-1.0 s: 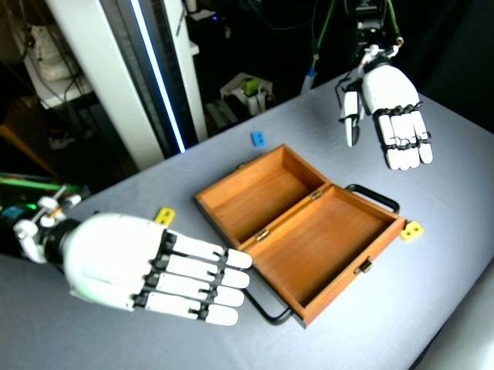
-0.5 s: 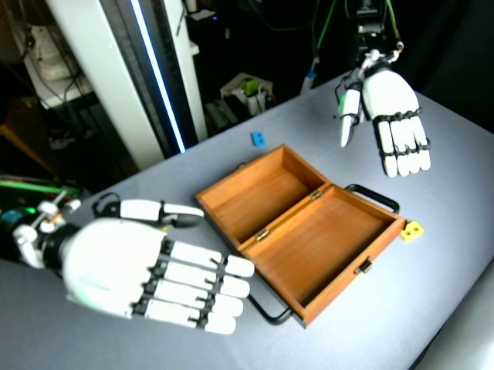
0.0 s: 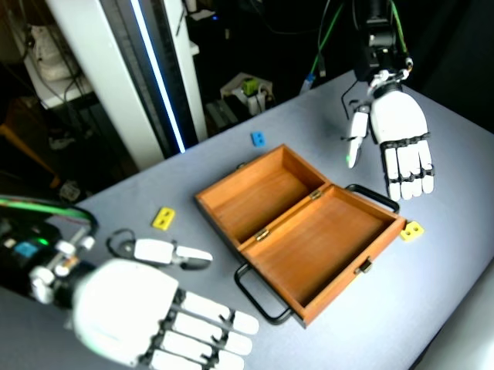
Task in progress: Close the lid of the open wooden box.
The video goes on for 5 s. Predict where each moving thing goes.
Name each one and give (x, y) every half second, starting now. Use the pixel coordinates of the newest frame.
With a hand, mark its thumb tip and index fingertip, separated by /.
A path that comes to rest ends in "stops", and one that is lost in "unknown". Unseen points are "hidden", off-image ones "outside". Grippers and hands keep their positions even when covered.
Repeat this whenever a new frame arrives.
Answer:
wooden box with hinged lid: (299, 230) (299, 230) (299, 229) (299, 223) (294, 215) (287, 200) (282, 187) (277, 174) (274, 164) (272, 162) (269, 162)
left robot hand: (211, 259)/(257, 326) (217, 271)/(264, 324) (219, 271)/(264, 318) (224, 267)/(271, 310) (229, 263)/(274, 304) (232, 247)/(277, 284) (226, 225)/(275, 260) (221, 203)/(274, 237) (213, 188)/(268, 220) (208, 183)/(263, 214) (203, 182)/(255, 215)
right robot hand: (350, 166)/(395, 200) (343, 173)/(391, 209) (340, 176)/(389, 209) (340, 176)/(388, 207) (339, 169)/(387, 200) (336, 152)/(386, 185) (331, 139)/(381, 173) (327, 125)/(376, 160) (322, 116)/(365, 155) (320, 110)/(360, 152) (317, 109)/(355, 152)

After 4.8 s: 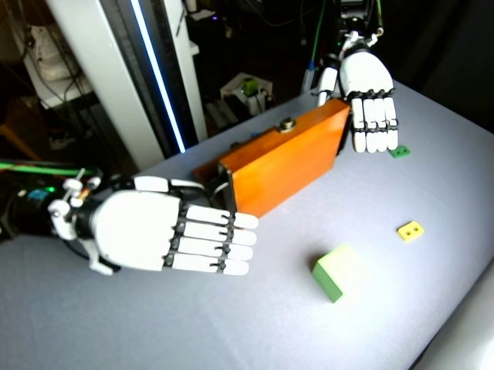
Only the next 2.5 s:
wooden box with hinged lid: (272, 163) (264, 160) (262, 159) (259, 169) stops
left robot hand: (206, 188)/(257, 222) (198, 173)/(252, 203) (194, 173)/(243, 205) (187, 185)/(237, 216) (189, 177)/(239, 203) (193, 164)/(242, 183)
right robot hand: (320, 110)/(360, 152) (314, 108)/(348, 151) (313, 109)/(347, 150) (314, 119)/(350, 150) (325, 115)/(374, 132) (337, 108)/(402, 111)

